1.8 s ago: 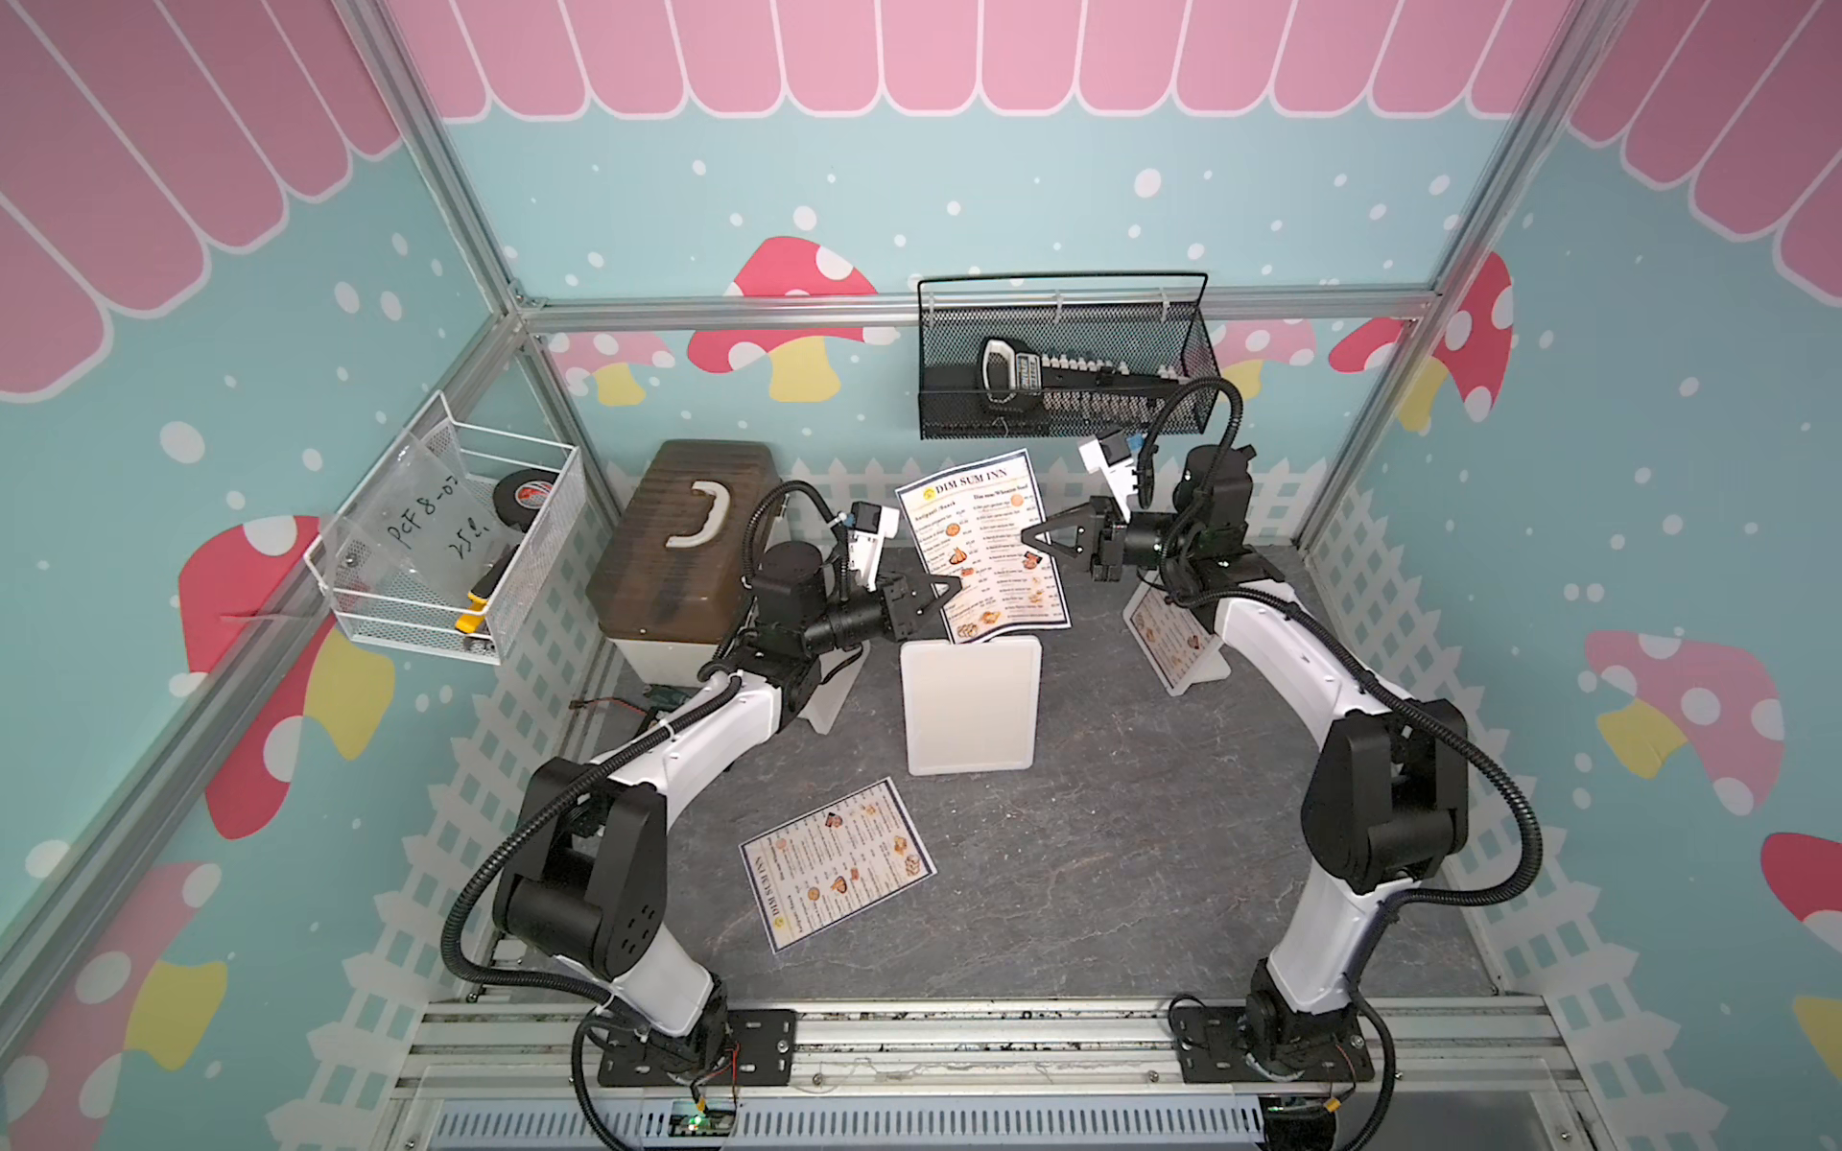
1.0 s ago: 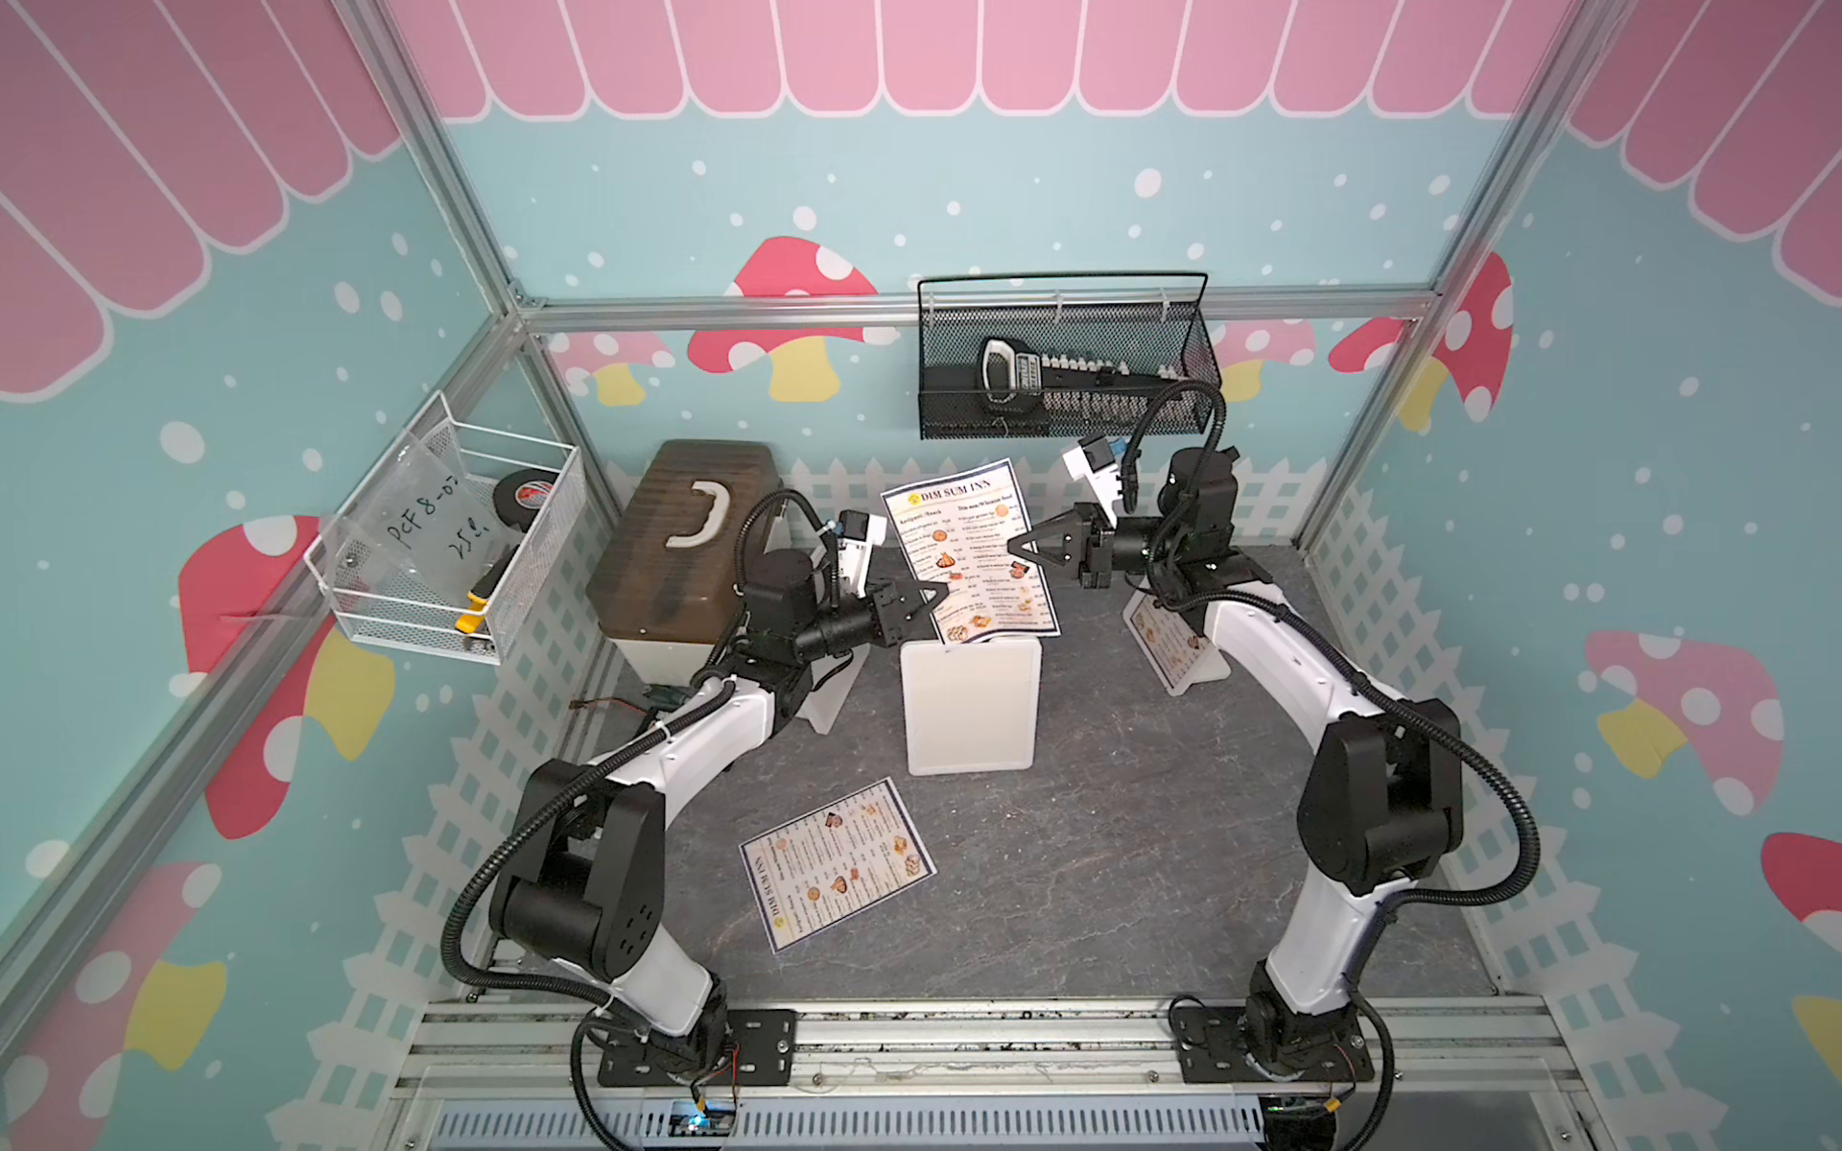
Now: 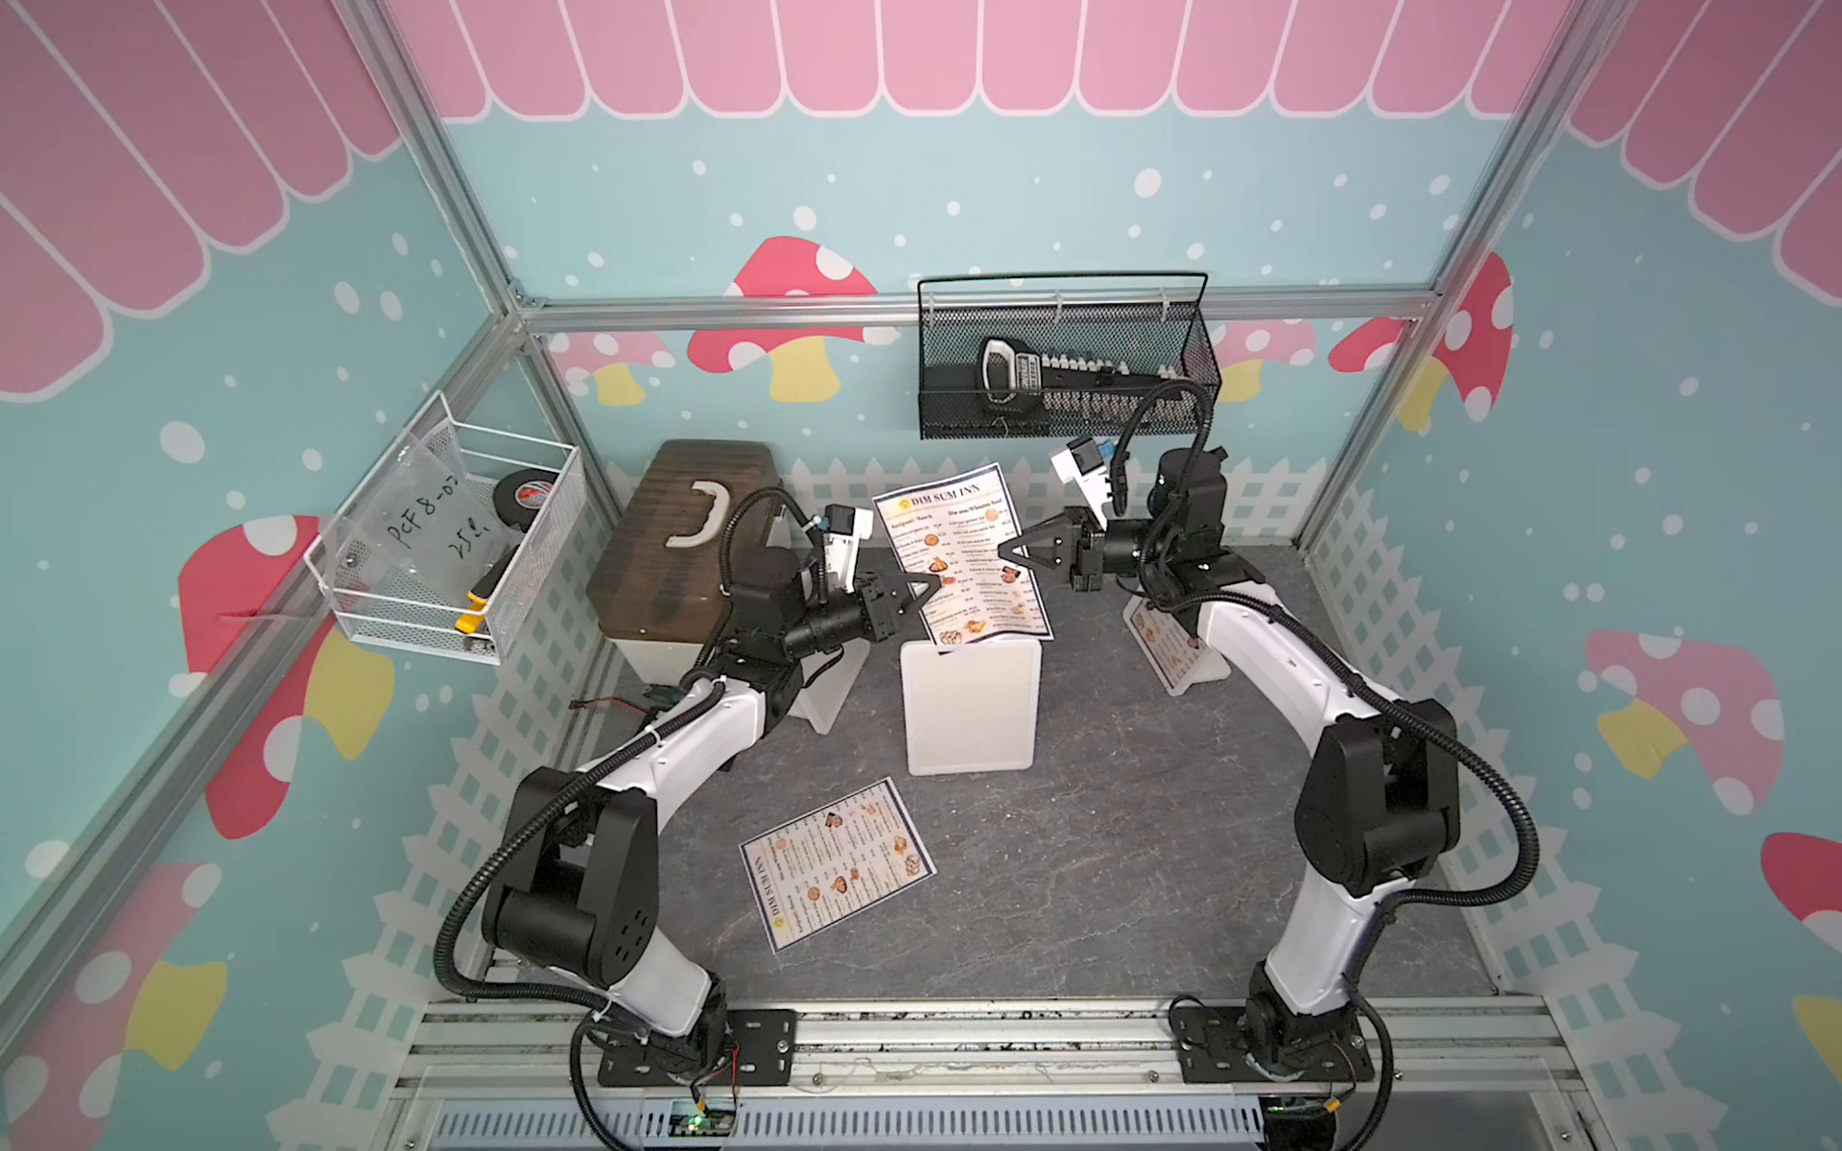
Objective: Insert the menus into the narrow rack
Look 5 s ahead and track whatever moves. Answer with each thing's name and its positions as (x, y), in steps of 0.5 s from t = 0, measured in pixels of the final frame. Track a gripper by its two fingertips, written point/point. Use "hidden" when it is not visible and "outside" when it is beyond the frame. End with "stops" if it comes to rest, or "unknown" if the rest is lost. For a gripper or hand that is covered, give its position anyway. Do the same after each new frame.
robot's left gripper: (930, 581)/(938, 582) (923, 577)/(936, 578) (922, 577)/(936, 578) (915, 572)/(930, 574) (914, 570)/(927, 571) (914, 570)/(927, 571) (914, 569)/(927, 570) (915, 569)/(927, 569) (914, 563)/(922, 563) stops

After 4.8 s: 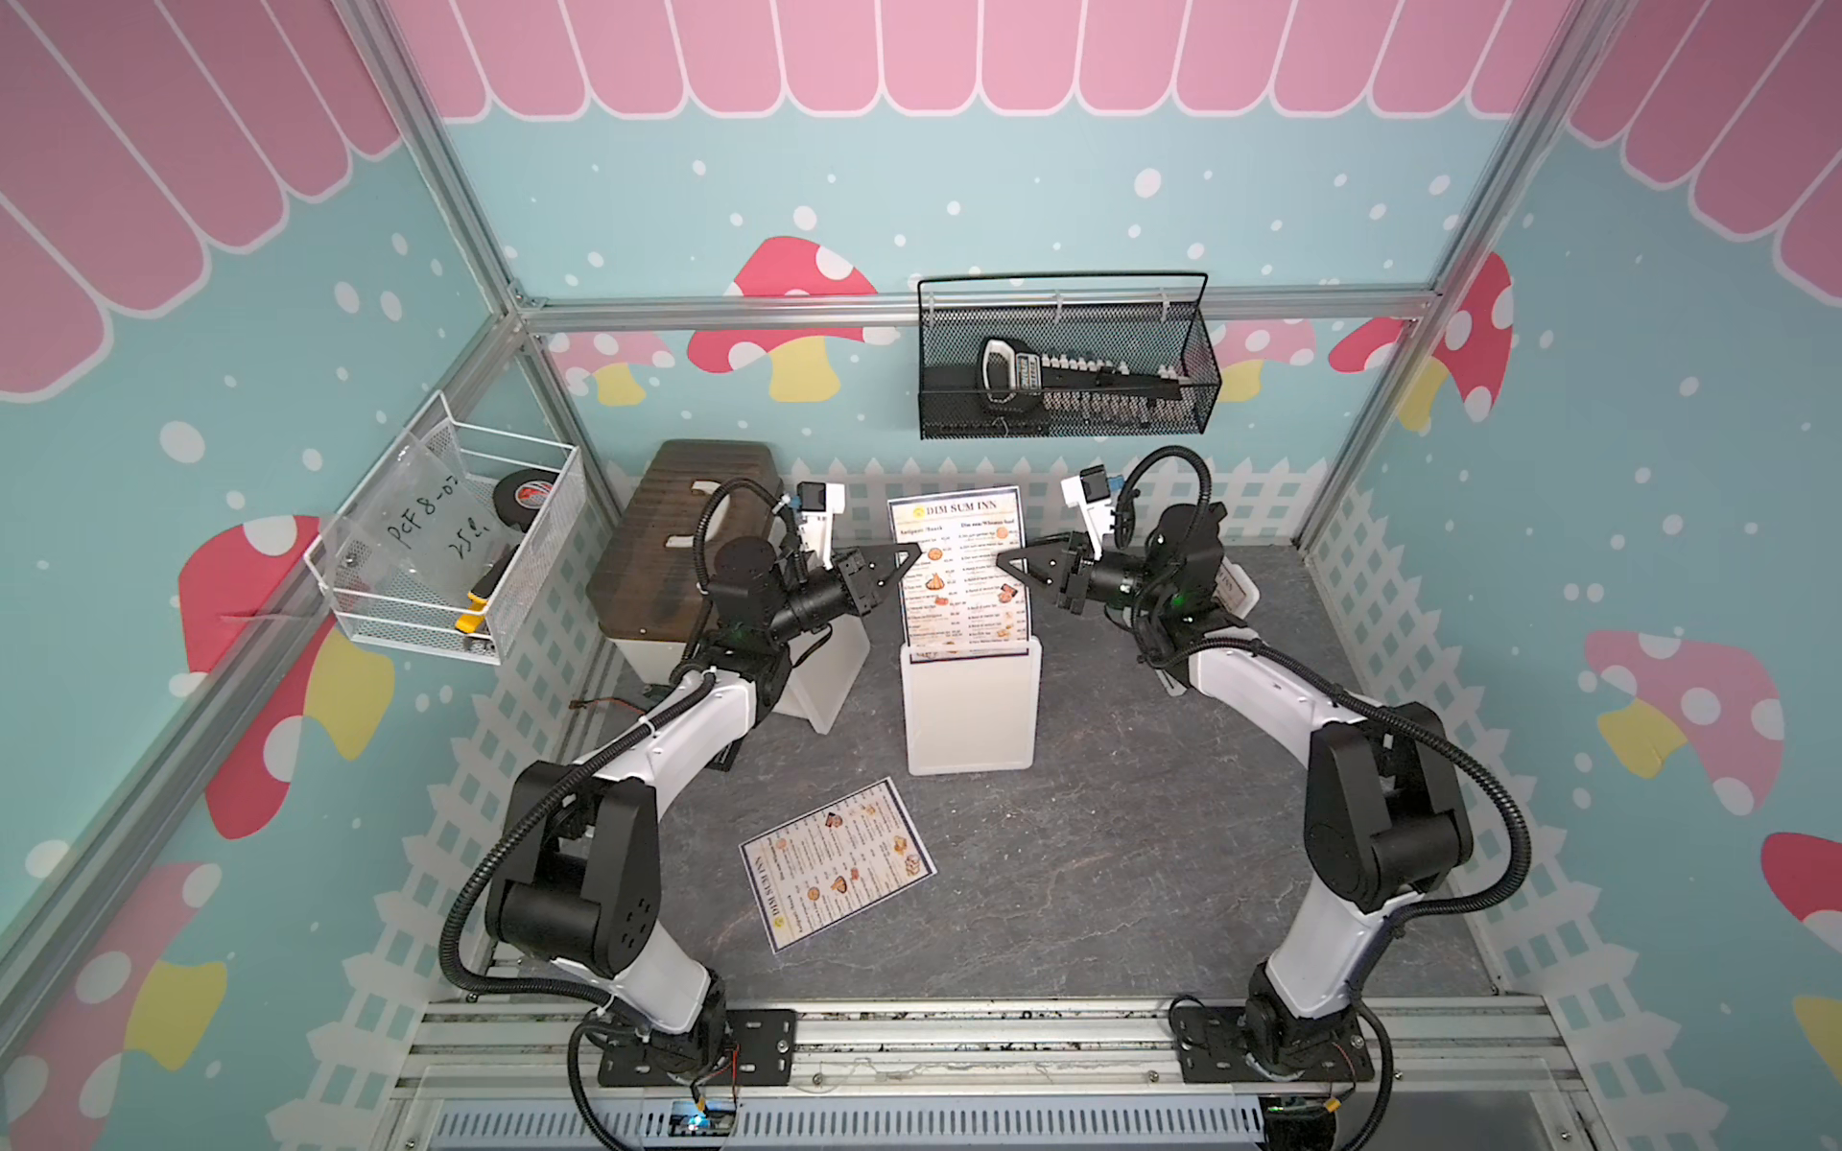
Dim Sum Inn menu sheet: (961, 575) (961, 575) (961, 579) (962, 585) (967, 601) (967, 613) (969, 620) (970, 626) (970, 634) stops
robot's right gripper: (998, 557)/(1001, 551) (997, 516)/(1000, 510) (1000, 504)/(1001, 502) (1000, 509)/(1000, 508) (1007, 528)/(1008, 527) (1008, 544)/(1008, 543) (1009, 552)/(1009, 551) (1008, 559)/(1010, 554) (1013, 556)/(1018, 548) (1026, 560)/(1035, 550) (1026, 564)/(1036, 554)

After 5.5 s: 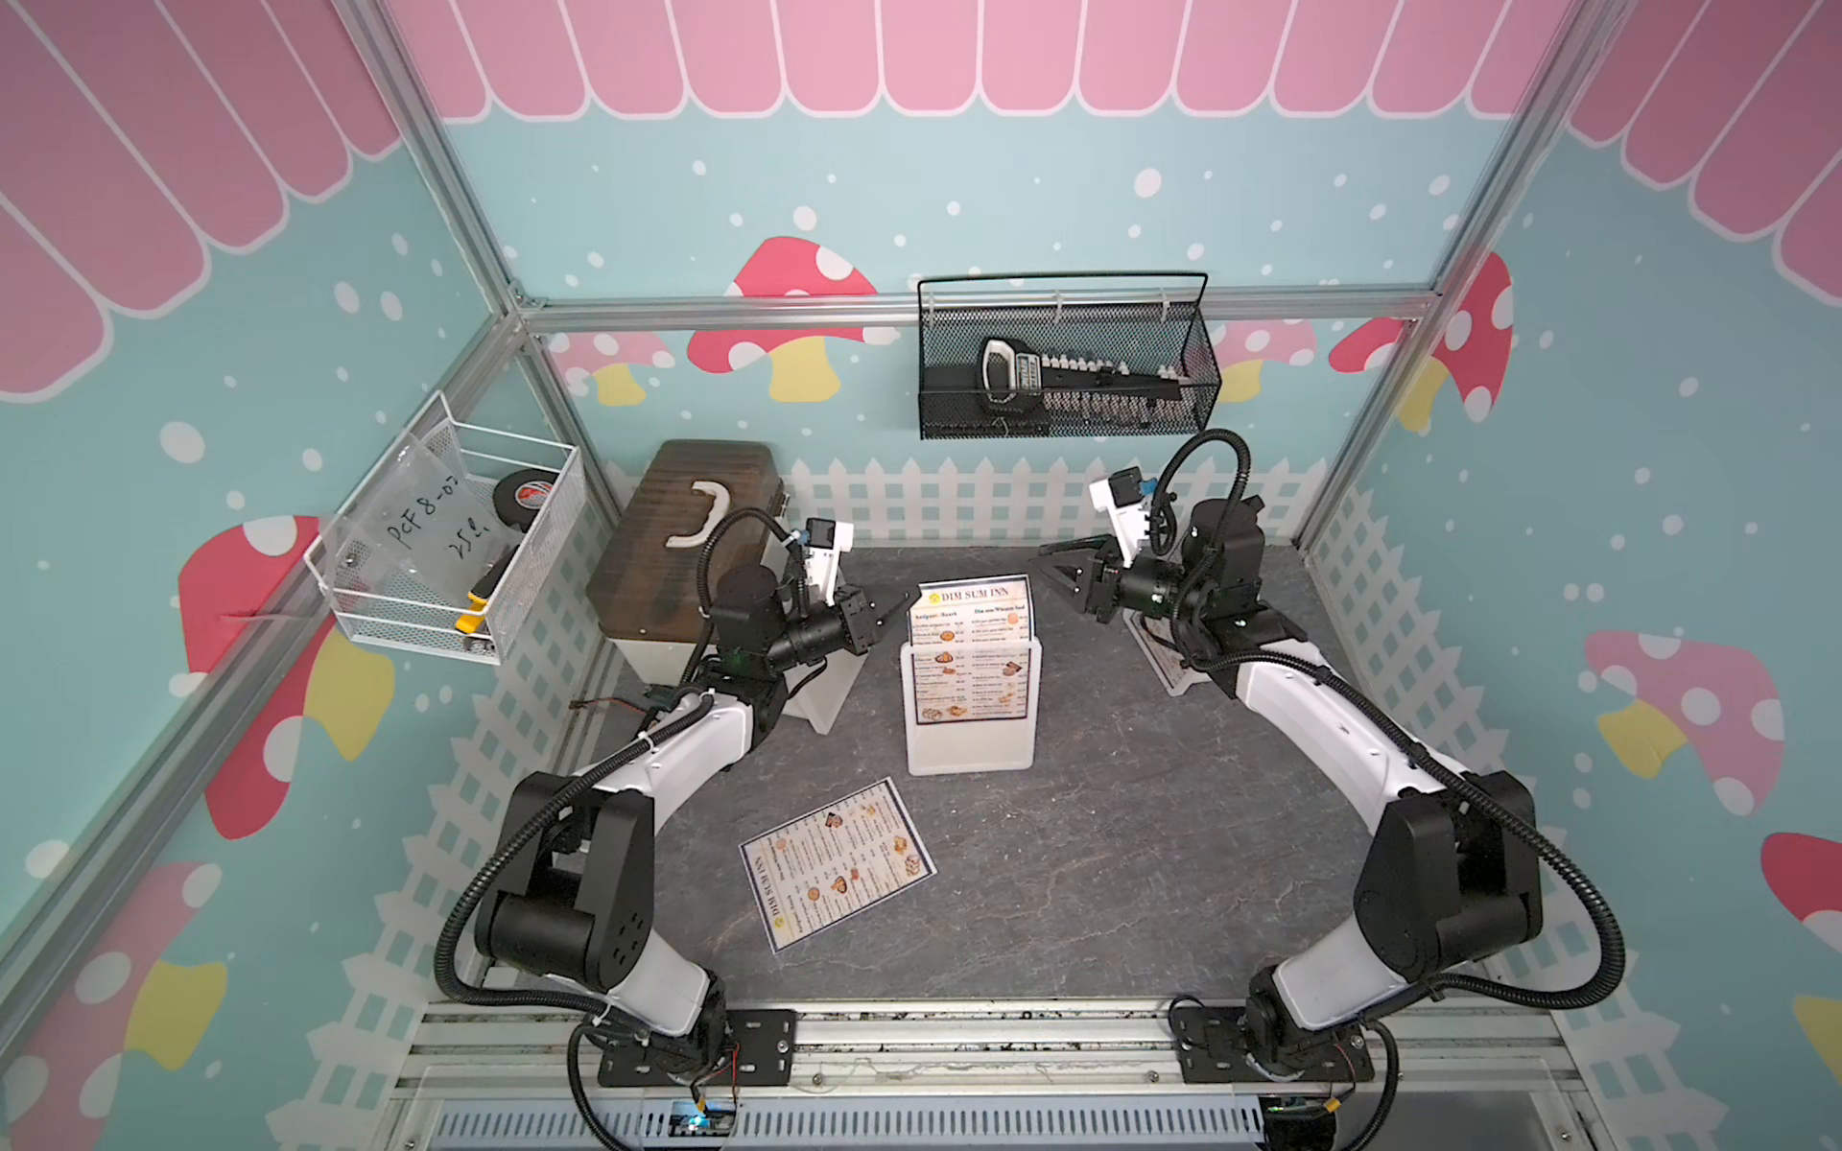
Dim Sum Inn menu sheet: (970, 653) (972, 656) (973, 659) (973, 659) (973, 664) (973, 674) (973, 692) stops
robot's left gripper: (917, 592)/(918, 592) (917, 594)/(920, 595) (918, 596)/(922, 597) (918, 601)/(922, 602) (916, 609)/(921, 610) (915, 619)/(921, 619) (914, 625)/(919, 625) (913, 625)/(919, 626) (911, 622)/(917, 623) (909, 626)/(917, 627) (886, 630)/(916, 633)
robot's right gripper: (1029, 563)/(1039, 553) (1019, 553)/(1034, 545) (987, 549)/(1007, 541) (955, 554)/(977, 542) (950, 577)/(973, 563) (947, 598)/(968, 584) (946, 615)/(967, 601) (948, 616)/(969, 602) (950, 624)/(972, 610) (950, 631)/(972, 616) (955, 605)/(990, 578)

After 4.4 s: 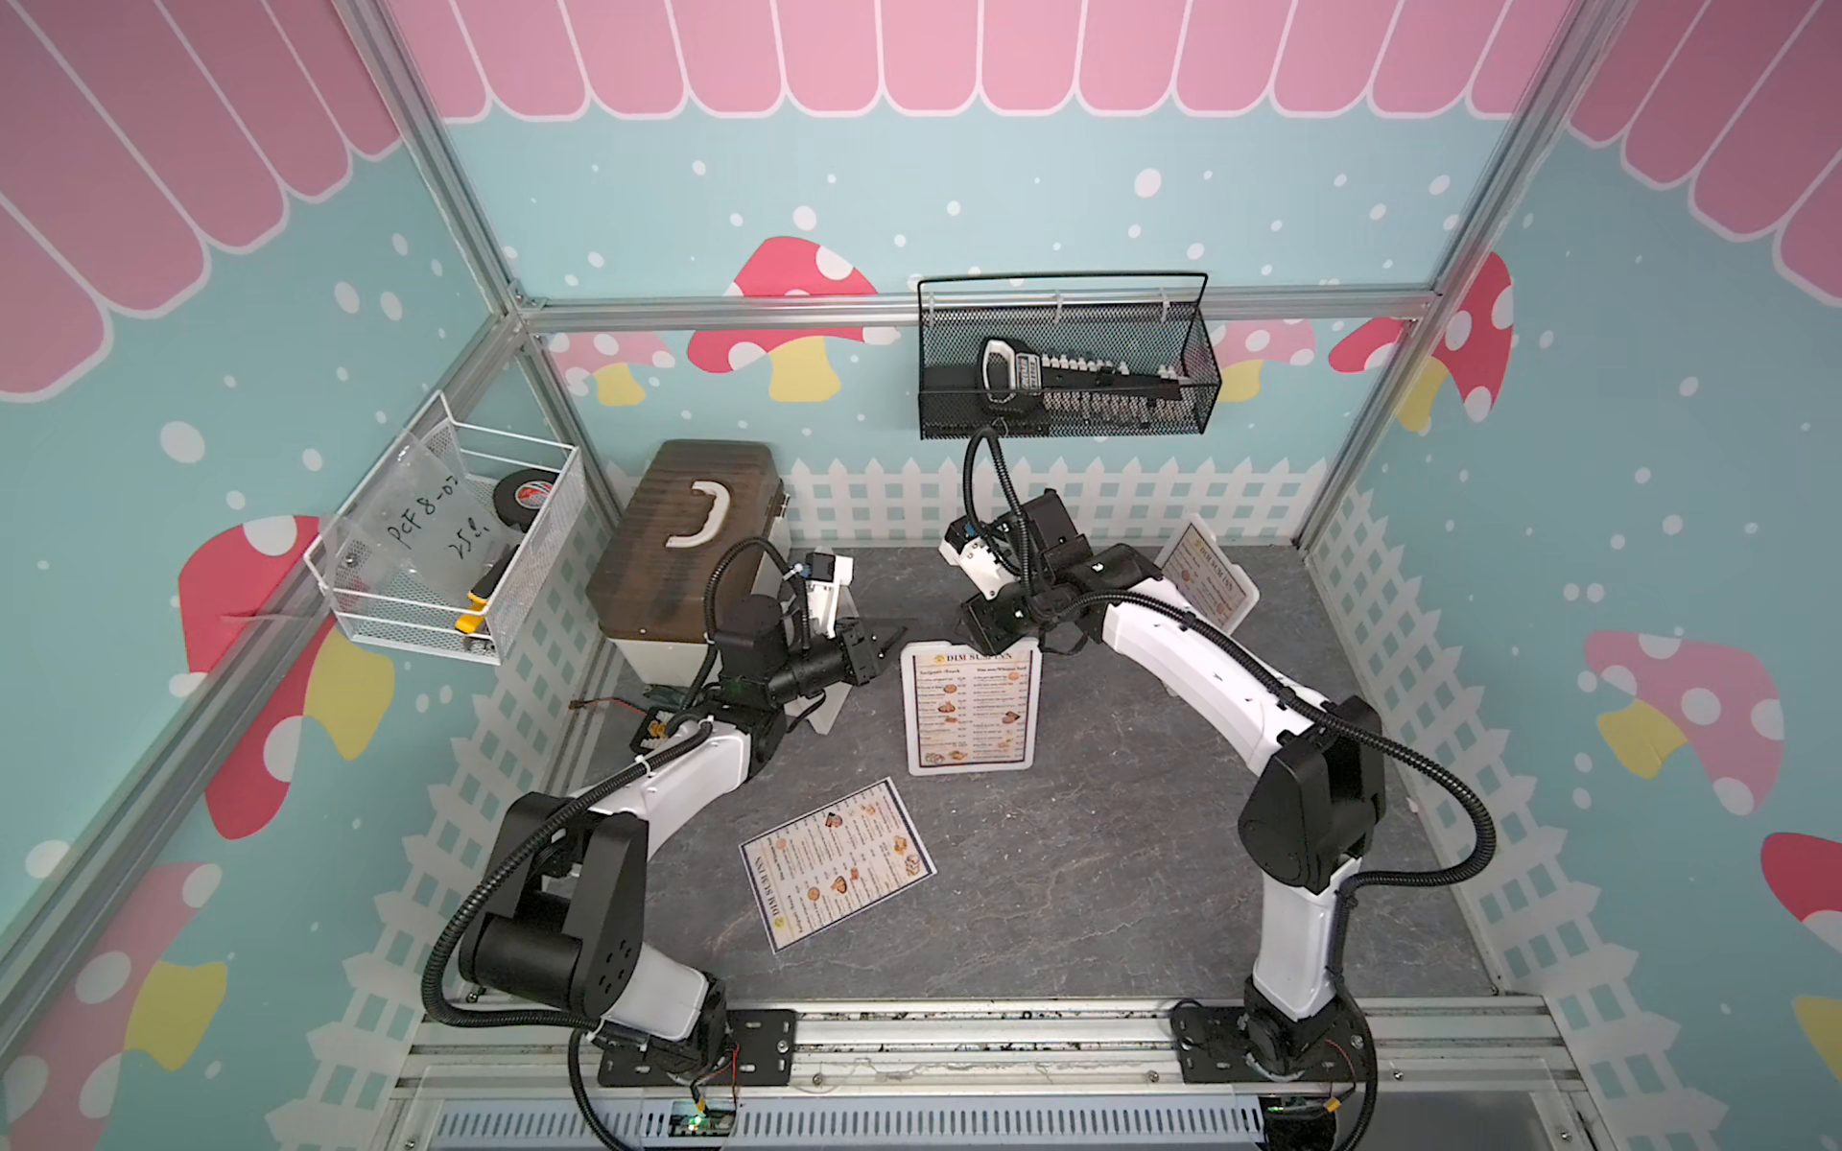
robot's left gripper: (910, 626)/(917, 626) (890, 629)/(912, 631) (865, 660)/(919, 666) (860, 693)/(925, 696) (862, 710)/(927, 711) (859, 724)/(924, 721) (864, 723)/(928, 717) stops
robot's right gripper: (951, 632)/(973, 617) (948, 614)/(981, 589) (995, 626)/(1046, 585) (1039, 618)/(1083, 589) (1019, 641)/(1048, 618) (1006, 662)/(1030, 638) (1003, 680)/(1026, 654) (996, 701)/(1018, 673) (1005, 696)/(1029, 676) (1011, 686)/(1029, 672) (1014, 679)/(1023, 672)

